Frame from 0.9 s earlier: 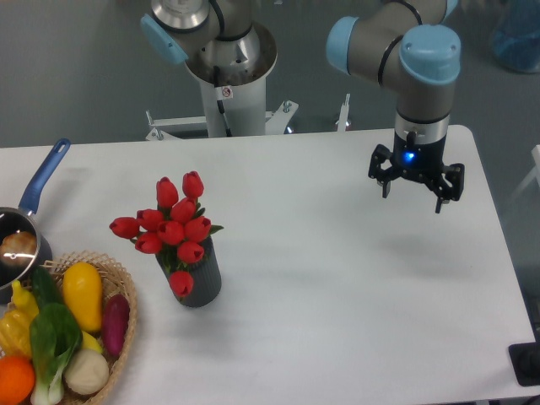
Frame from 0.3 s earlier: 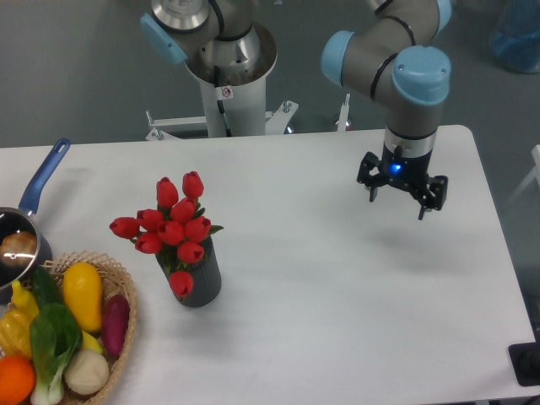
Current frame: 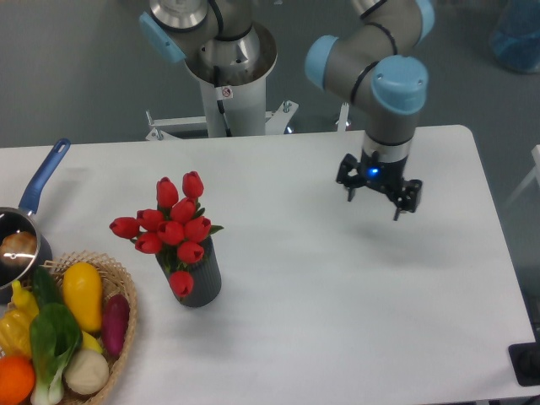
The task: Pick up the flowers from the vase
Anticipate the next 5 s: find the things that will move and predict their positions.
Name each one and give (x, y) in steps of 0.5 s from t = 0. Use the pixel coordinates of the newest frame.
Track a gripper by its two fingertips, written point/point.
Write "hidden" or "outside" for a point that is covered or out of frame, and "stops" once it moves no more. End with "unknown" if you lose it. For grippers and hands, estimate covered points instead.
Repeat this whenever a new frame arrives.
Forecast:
red tulip bouquet: (172, 232) (172, 232) (172, 232) (172, 232) (172, 232) (162, 235) (161, 235) (171, 230) (184, 205) (187, 168) (269, 140)
dark ribbed vase: (191, 266) (191, 266) (191, 266) (191, 266) (191, 266) (191, 266) (187, 260) (188, 252) (199, 249) stops
gripper: (396, 214)/(354, 197) (346, 226)/(306, 206) (278, 231)/(238, 204) (223, 234)/(186, 200) (210, 238)/(175, 203) (197, 241)/(162, 205) (168, 228)/(167, 227) (186, 221)/(186, 221) (191, 192)/(191, 192) (187, 158)/(187, 158) (263, 135)/(263, 135)

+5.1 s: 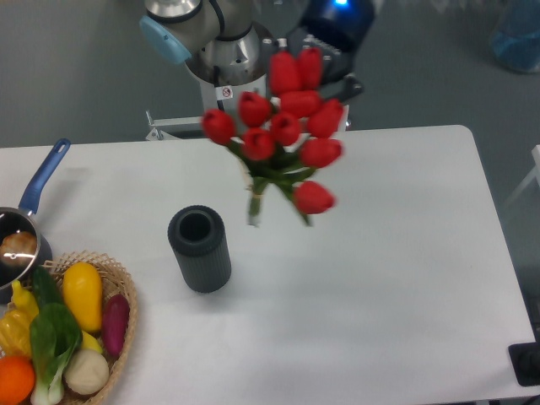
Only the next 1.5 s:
red tulip bouquet: (279, 137) (383, 191) (411, 220) (420, 233)
gripper: (278, 134)/(278, 134) (377, 187)/(373, 186) (423, 200)/(420, 200) unknown

